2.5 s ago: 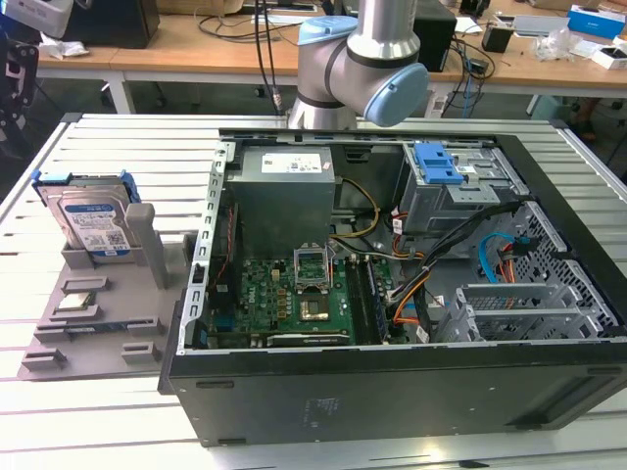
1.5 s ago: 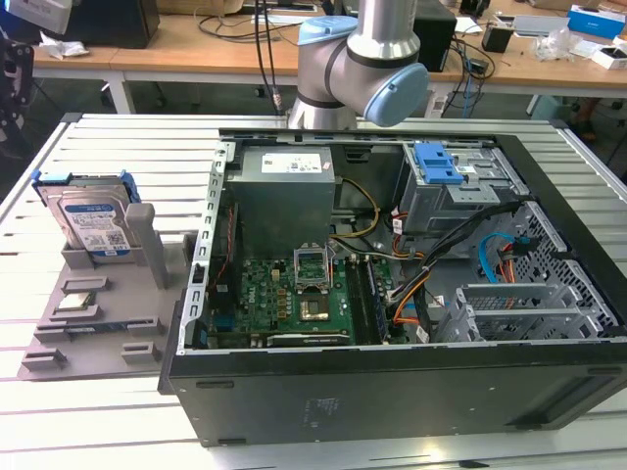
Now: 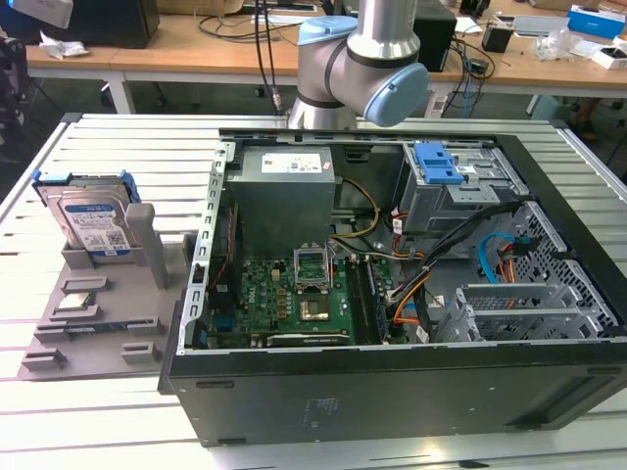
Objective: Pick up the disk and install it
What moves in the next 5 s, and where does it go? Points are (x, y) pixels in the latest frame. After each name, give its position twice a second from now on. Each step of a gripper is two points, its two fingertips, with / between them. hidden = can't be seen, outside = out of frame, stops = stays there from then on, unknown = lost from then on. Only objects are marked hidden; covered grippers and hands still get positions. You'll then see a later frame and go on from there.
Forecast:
black two-finger gripper: (0, 164)/(23, 145) (0, 163)/(22, 140) (2, 161)/(24, 136) (6, 159)/(28, 132) (11, 155)/(32, 129) (16, 151)/(36, 127) (18, 151)/(39, 127) (21, 152)/(40, 127) (23, 153)/(42, 129) (26, 155)/(44, 131) (29, 156)/(46, 133)

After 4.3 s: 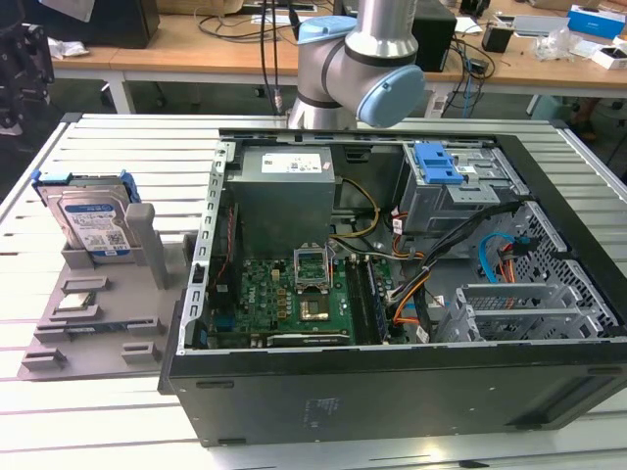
black two-finger gripper: (25, 154)/(43, 130) (28, 156)/(46, 132) (30, 157)/(48, 134) (32, 158)/(49, 135) (33, 160)/(51, 137) (35, 162)/(52, 140) (37, 165)/(55, 143) (42, 169)/(59, 147) (46, 174)/(63, 151) (48, 177)/(65, 154) (49, 180)/(65, 157)

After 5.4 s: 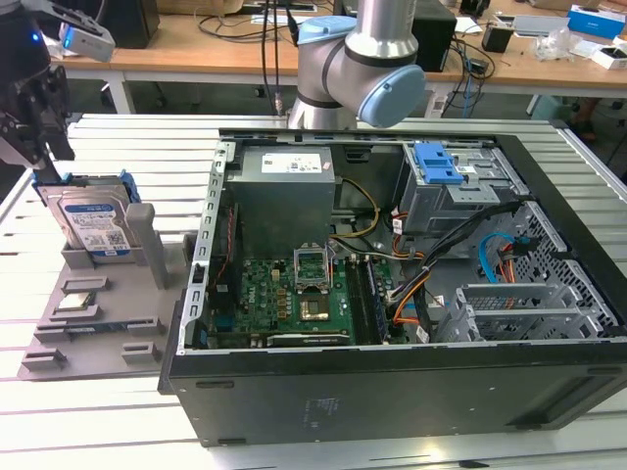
black two-finger gripper: (50, 182)/(66, 160) (51, 184)/(67, 162) (52, 187)/(68, 164) (54, 190)/(70, 168) (56, 194)/(72, 171) (59, 198)/(74, 175) (61, 201)/(77, 179) (63, 204)/(79, 183) (65, 206)/(79, 185) (67, 208)/(79, 190) (70, 211)/(79, 195)

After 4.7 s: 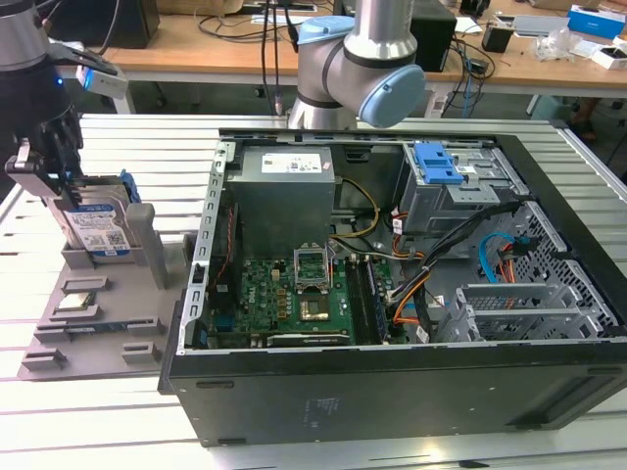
hard disk in blue caddy: (93, 216) (93, 216) (93, 216) (94, 215) (94, 214) (94, 214) (94, 214) (94, 214) (93, 210) (91, 207) (89, 200)
black two-finger gripper: (69, 210)/(79, 192) (71, 212)/(79, 197) (73, 213)/(79, 201) (74, 213)/(79, 202) (74, 212)/(79, 203) (74, 212)/(79, 203) (74, 212)/(79, 203) (74, 212)/(79, 202) (72, 207)/(77, 198) (71, 203)/(76, 194) (67, 195)/(72, 186)

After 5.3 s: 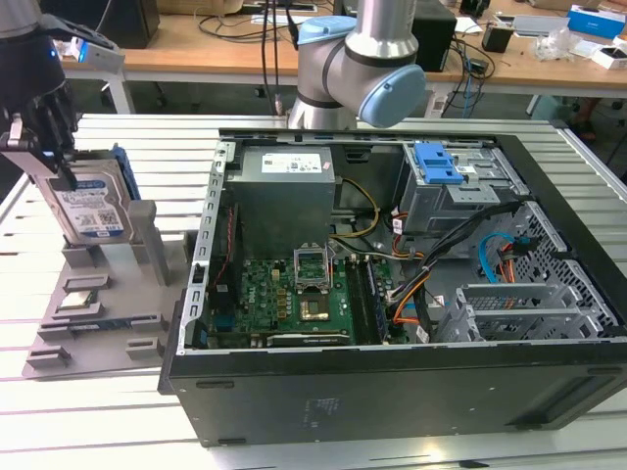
hard disk in blue caddy: (87, 195) (85, 189) (83, 183) (80, 175) (78, 170) (76, 165) (74, 158) (70, 149) (68, 141) (65, 134) (62, 125)
black two-finger gripper: (65, 190)/(70, 180) (61, 183)/(66, 174) (58, 176)/(63, 167) (53, 166)/(59, 158) (50, 161)/(56, 152) (47, 154)/(53, 146) (43, 147)/(49, 138) (38, 135)/(44, 127) (34, 127)/(40, 119) (30, 118)/(36, 111) (26, 108)/(32, 101)

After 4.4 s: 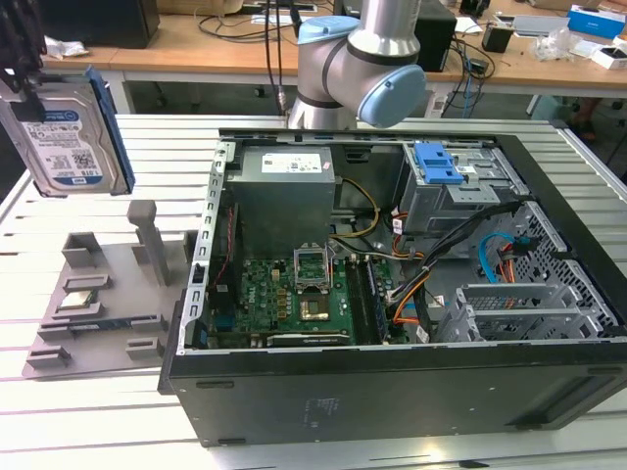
hard disk in blue caddy: (66, 136) (63, 127) (59, 117) (55, 108) (53, 99) (50, 89) (47, 80) (44, 71) (42, 62) (38, 51) (34, 39)
black two-finger gripper: (30, 120)/(37, 113) (26, 110)/(33, 103) (22, 100)/(29, 93) (18, 90)/(24, 83) (13, 80)/(20, 73) (8, 69)/(16, 63) (3, 59)/(11, 53) (0, 48)/(6, 43) (0, 37)/(3, 32) outside outside

